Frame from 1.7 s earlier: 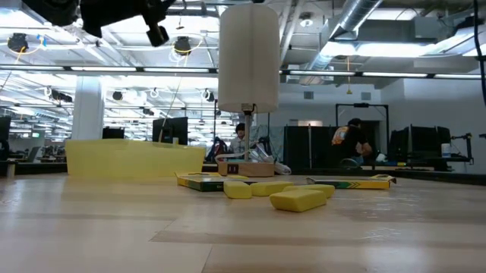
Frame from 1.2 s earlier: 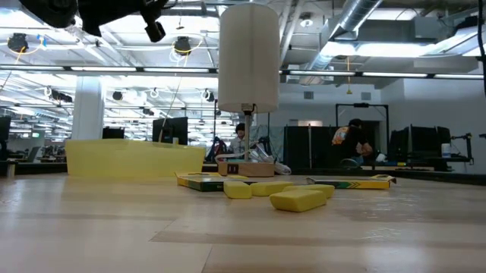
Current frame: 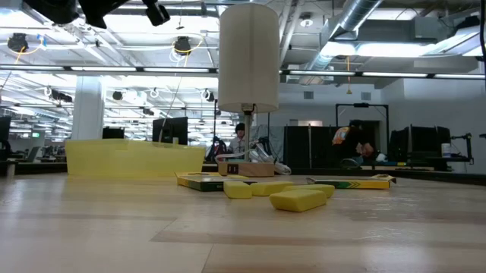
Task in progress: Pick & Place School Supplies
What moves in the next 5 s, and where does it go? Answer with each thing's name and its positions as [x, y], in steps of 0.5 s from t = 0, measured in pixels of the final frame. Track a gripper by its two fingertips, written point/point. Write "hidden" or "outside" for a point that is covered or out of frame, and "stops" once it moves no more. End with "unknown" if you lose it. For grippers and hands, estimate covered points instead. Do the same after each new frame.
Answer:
yellow and green crayon box: hidden hidden hidden hidden [175, 94] [150, 126] hidden hidden hidden hidden hidden
robot's left gripper: outside outside outside outside [172, 68]/[172, 66] [141, 124]/[142, 124] [138, 128]/[144, 126] [159, 88]/[165, 79] [178, 73]/[180, 57] [183, 143]/[188, 130] [183, 154]/[189, 144]

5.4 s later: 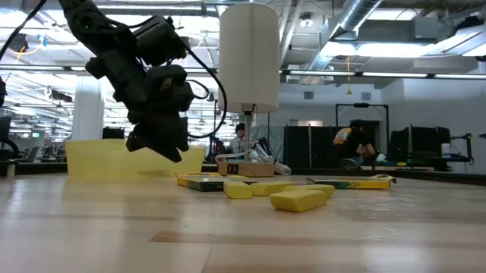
yellow and green crayon box: [215, 182] [215, 182] [215, 182] [215, 182] [216, 182] [217, 182] [226, 175] [243, 132] [215, 77] [178, 99] [155, 140]
robot's left gripper: [181, 160]/[188, 150] [179, 166]/[186, 157] [180, 166]/[188, 155] [195, 150]/[204, 136] [198, 170]/[207, 160] [201, 180]/[209, 170] [204, 179]/[204, 179] [237, 103]/[237, 103] [194, 71]/[194, 71] [166, 83]/[166, 83] [146, 124]/[147, 124]

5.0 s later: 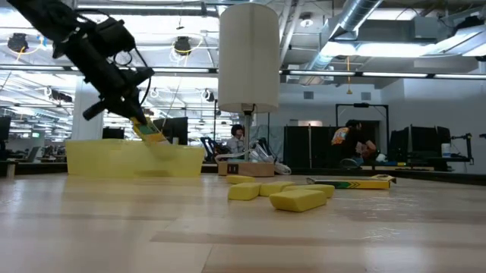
yellow and green crayon box: [351, 184] [351, 184] [351, 184] [351, 184] [351, 184] [351, 184] [347, 183] [339, 182] [266, 102] [237, 39] [231, 25]
robot's left gripper: [146, 124]/[147, 124] [157, 112]/[164, 105] [182, 2]/outside outside outside outside outside outside outside [179, 36]/[182, 22] [195, 15]/outside
robot's right gripper: outside outside outside [367, 100]/[375, 105] [387, 152]/[398, 159] [369, 153]/[388, 164] [365, 175]/[382, 183] [352, 177]/[354, 178] [277, 99]/[277, 99] [252, 43]/[252, 43] [249, 24]/[249, 24]

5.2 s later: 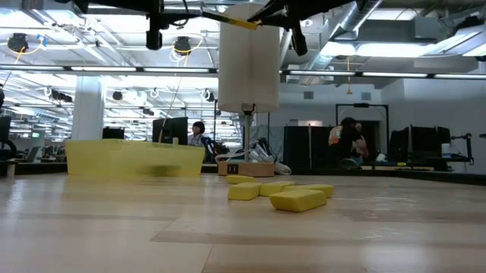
yellow and green crayon box: [229, 20] [229, 18] [228, 15] [196, 45] [166, 91] [150, 131] hidden hidden hidden hidden hidden
robot's left gripper: [202, 14]/outside [213, 24]/[215, 7] [214, 15]/[214, 12] [184, 31]/[184, 28] [151, 92]/[152, 91] [138, 122]/[140, 121] [139, 109]/[148, 101] [168, 32]/[168, 22] [211, 87]/[211, 87] [235, 116]/[235, 116] [235, 143]/[235, 143]
robot's right gripper: [248, 23]/[248, 23] [248, 21]/[248, 21] [245, 10]/[245, 11] outside/[258, 11] outside/[262, 4] outside outside outside/[261, 0] outside outside outside

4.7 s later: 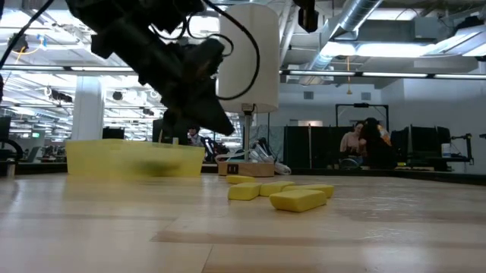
robot's left gripper: [234, 132]/[234, 132] [240, 139]/[240, 139] [241, 166]/[241, 166] [241, 166]/[241, 166] [233, 177]/[233, 177] [240, 165]/[240, 165] [241, 165]/[241, 165] [233, 174]/[233, 174] [232, 185]/[232, 185] [229, 189]/[229, 189] [217, 198]/[217, 198]

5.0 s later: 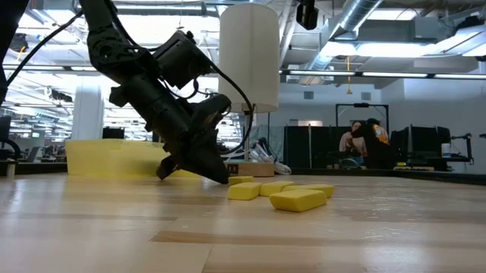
robot's left gripper: [217, 198]/[217, 198] [231, 152]/[231, 152] [233, 103]/[233, 103] [202, 76]/[202, 76] [189, 71]/[189, 71] [188, 75]/[188, 75] [188, 75]/[188, 75] [187, 77]/[187, 77] [187, 77]/[187, 77] [185, 79]/[185, 79] [184, 80]/[184, 80]
robot's right gripper: outside outside [266, 85]/[269, 90] [257, 131]/[257, 131] [243, 157]/[243, 157] [244, 159]/[244, 159] [242, 172]/[242, 172] [239, 174]/[239, 174] [245, 178]/[245, 178] [250, 182]/[250, 182] [254, 186]/[254, 186]

